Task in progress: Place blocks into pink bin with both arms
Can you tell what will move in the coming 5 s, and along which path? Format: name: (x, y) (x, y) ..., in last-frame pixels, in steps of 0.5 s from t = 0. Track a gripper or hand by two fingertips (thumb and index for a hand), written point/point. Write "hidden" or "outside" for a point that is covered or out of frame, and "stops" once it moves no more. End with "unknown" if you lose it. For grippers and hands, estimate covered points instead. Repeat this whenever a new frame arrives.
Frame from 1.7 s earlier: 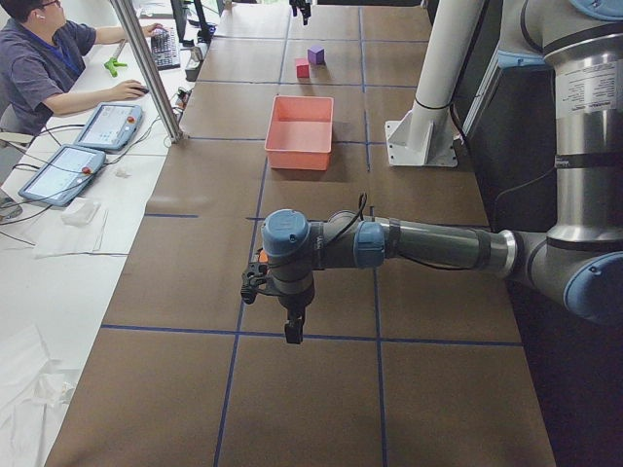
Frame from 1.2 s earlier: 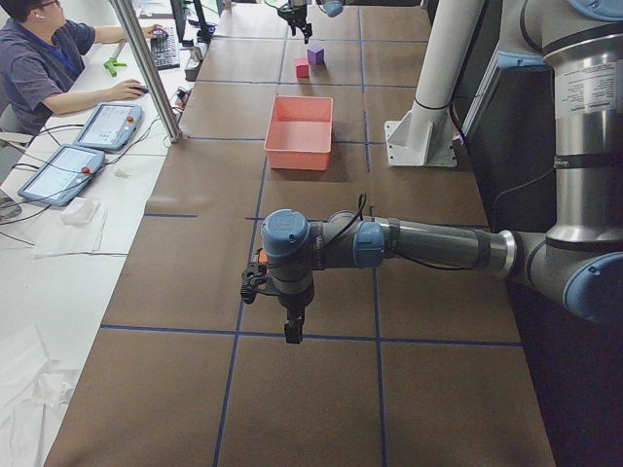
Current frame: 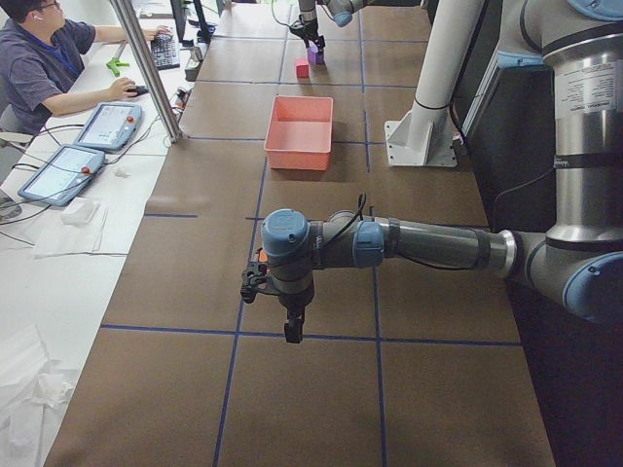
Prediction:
purple block: (315, 55) (309, 50) (303, 45) (296, 40) (300, 60) (304, 80) (306, 98) (306, 116) (307, 133) stops
robot's left gripper: (298, 339)/(304, 304) (298, 339)/(304, 304) (298, 339)/(304, 304) (298, 338)/(304, 303) (298, 332)/(304, 298) (290, 324)/(297, 290) (269, 306)/(282, 275) (252, 290)/(271, 264) (253, 282)/(271, 260) (263, 272)/(278, 249) (267, 275)/(280, 254)
robot's right gripper: (320, 53)/(309, 48) (323, 57)/(312, 52) (318, 57)/(311, 53) (302, 46)/(296, 41) (292, 57)/(289, 51) (302, 85)/(302, 79) (314, 107)/(317, 96) (307, 99)/(308, 87) (293, 68)/(291, 58) (292, 48)/(287, 38) (293, 45)/(287, 36)

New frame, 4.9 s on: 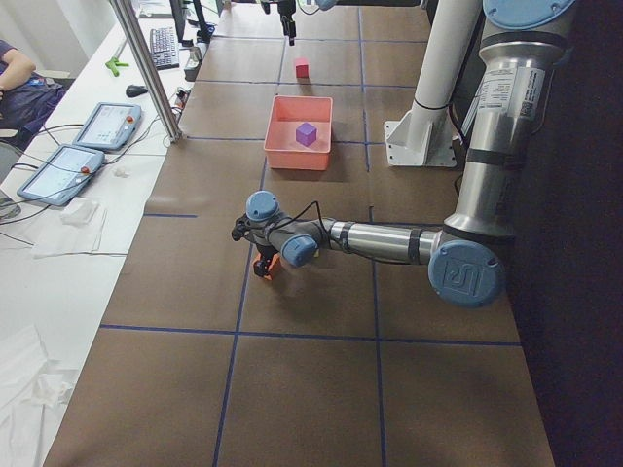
orange block: (268, 266) (260, 242) (253, 219) (255, 187) (279, 151) (302, 150) (319, 149) stops
robot's left gripper: (267, 275)/(281, 253) (267, 269)/(277, 253) (257, 244)/(265, 231) (253, 198)/(258, 184) (286, 146)/(288, 135) (303, 137)/(304, 120) (304, 137)/(305, 121) (304, 138)/(305, 121) (304, 137)/(305, 120) (303, 138)/(304, 121) (292, 155)/(299, 138)
robot's right gripper: (293, 45)/(287, 36) (294, 45)/(288, 35) (298, 36)/(290, 28) (308, 32)/(298, 24) (310, 33)/(300, 25) (307, 42)/(300, 33) (306, 55)/(300, 45) (304, 65)/(298, 55) (308, 72)/(301, 63) (304, 69)/(299, 62) (296, 66)/(293, 59)

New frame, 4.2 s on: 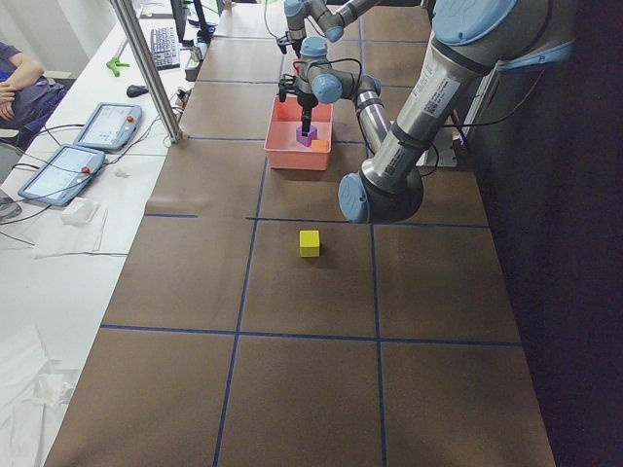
red block: (302, 68) (297, 67) (293, 66) (294, 77) (300, 95) (305, 114) (307, 121) (307, 121) (307, 121) (307, 121) hidden
yellow block: (309, 243) (309, 243) (309, 243) (309, 243) (309, 243) (309, 243) (309, 243) (309, 243) (310, 236) (314, 210) (309, 159)
human hand on the left: (12, 86)/(16, 91) (12, 86)/(16, 91) (12, 86)/(16, 91) (12, 86)/(17, 91) (12, 86)/(17, 91) (13, 86)/(17, 91) (13, 86)/(18, 92) (15, 87)/(20, 93) (17, 89)/(22, 96) (20, 94)/(27, 101) (32, 107)/(38, 113)
robot's left gripper: (304, 136)/(305, 119) (301, 143)/(304, 126) (286, 168)/(296, 151) (279, 196)/(294, 179) (284, 210)/(298, 192) (296, 234)/(301, 212) (302, 248)/(303, 226) (310, 254)/(311, 232) (312, 251)/(313, 237) (317, 222)/(318, 209) (309, 162)/(308, 150)
robot's right gripper: (307, 72)/(302, 65) (301, 66)/(297, 60) (296, 68)/(293, 61) (304, 89)/(305, 82) (309, 97)/(310, 85) (304, 88)/(303, 75) (302, 85)/(300, 72) (302, 84)/(300, 71) (301, 83)/(299, 70) (295, 72)/(291, 60) (288, 49)/(282, 39)

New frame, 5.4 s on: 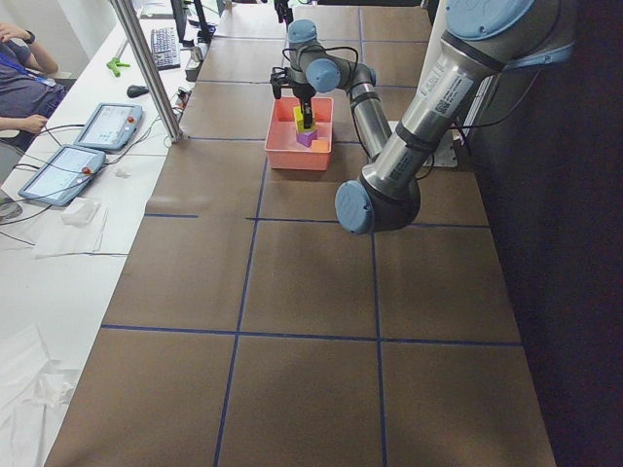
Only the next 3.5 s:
yellow block: (304, 119) (289, 141) (286, 150) stops
robot's left gripper: (306, 127)/(304, 116) (303, 129)/(301, 111) (284, 164)/(292, 145) (259, 222)/(274, 201) (269, 305)/(283, 275) (292, 339)/(302, 306) (300, 347)/(307, 313) (300, 346)/(308, 311)
robot's right gripper: (289, 31)/(281, 22) (294, 20)/(285, 12) (303, 6)/outside outside outside stops

